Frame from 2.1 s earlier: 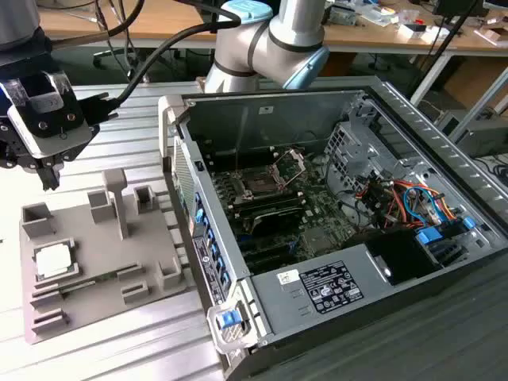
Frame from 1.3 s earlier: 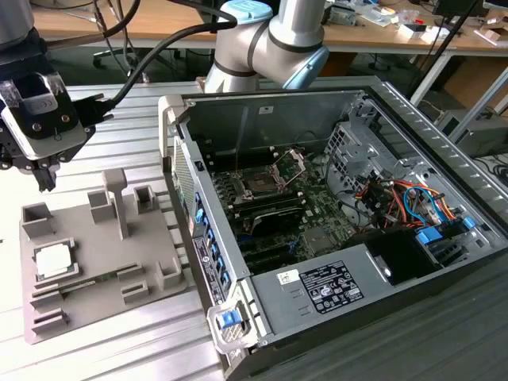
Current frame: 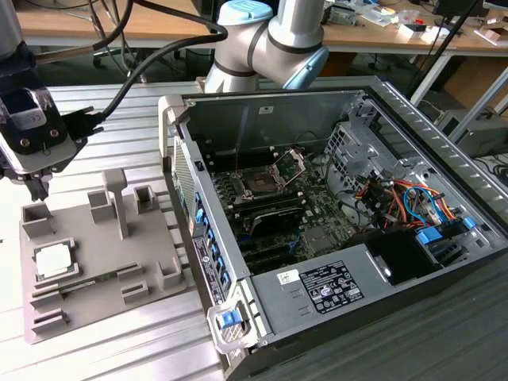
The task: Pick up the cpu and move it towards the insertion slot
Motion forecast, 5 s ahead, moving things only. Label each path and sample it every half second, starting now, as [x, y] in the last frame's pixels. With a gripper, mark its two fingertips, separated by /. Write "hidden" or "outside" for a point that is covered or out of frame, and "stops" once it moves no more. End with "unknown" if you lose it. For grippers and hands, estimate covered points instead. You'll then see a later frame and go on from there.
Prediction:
gripper: [40, 192]/[39, 192] [39, 196]/[39, 196] [39, 197]/[38, 198] [38, 199]/[38, 199] [38, 200]/[37, 200] [38, 200]/[37, 200] stops

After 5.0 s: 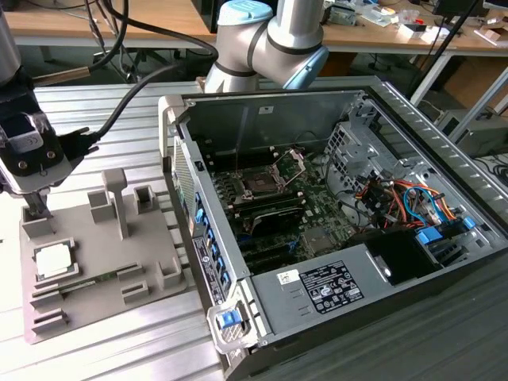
gripper: [38, 204]/[38, 204] [38, 205]/[38, 205] [39, 205]/[38, 205] [39, 206]/[38, 206] [39, 207]/[39, 207] [40, 208]/[39, 208] [40, 209]/[40, 209] [41, 211]/[40, 211] [41, 212]/[40, 213] [41, 214]/[41, 214] [41, 217]/[41, 217]

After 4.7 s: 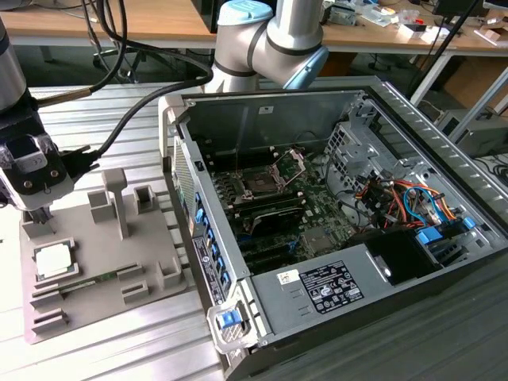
gripper: [41, 215]/[41, 215] [42, 219]/[41, 219] [43, 223]/[42, 223] [44, 226]/[43, 226] [45, 228]/[44, 229] [45, 230]/[44, 230] [45, 232]/[44, 232] [45, 235]/[45, 235] [45, 237]/[45, 237] [46, 240]/[45, 240] [45, 243]/[44, 243]

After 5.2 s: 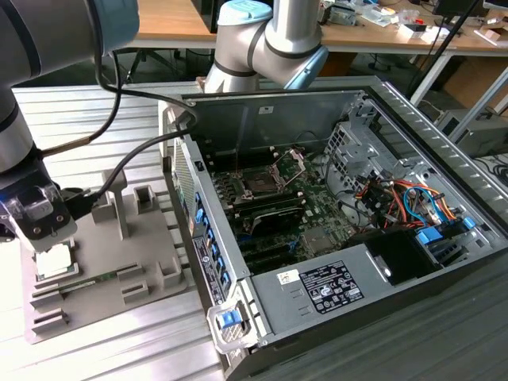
gripper: [44, 244]/[44, 244] [45, 247]/[45, 247] [47, 250]/[46, 250] [48, 253]/[48, 253] [49, 255]/[48, 255] [49, 255]/[49, 255] [52, 254]/[46, 255] [62, 251]/[35, 258] [68, 249]/[27, 259] stops

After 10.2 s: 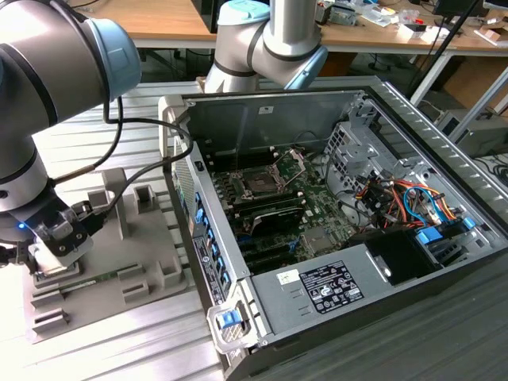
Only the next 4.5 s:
square silver CPU: [53, 259] [52, 256] [50, 254] [49, 252] [48, 250] [47, 249] [46, 247] [45, 246] stops
gripper: [69, 253]/[35, 265] [68, 251]/[34, 263] [68, 249]/[32, 262] [67, 247]/[31, 260] [66, 246]/[30, 258] [65, 244]/[29, 256] [65, 243]/[28, 255] [64, 241]/[27, 254] [63, 240]/[26, 252] [62, 238]/[25, 250]

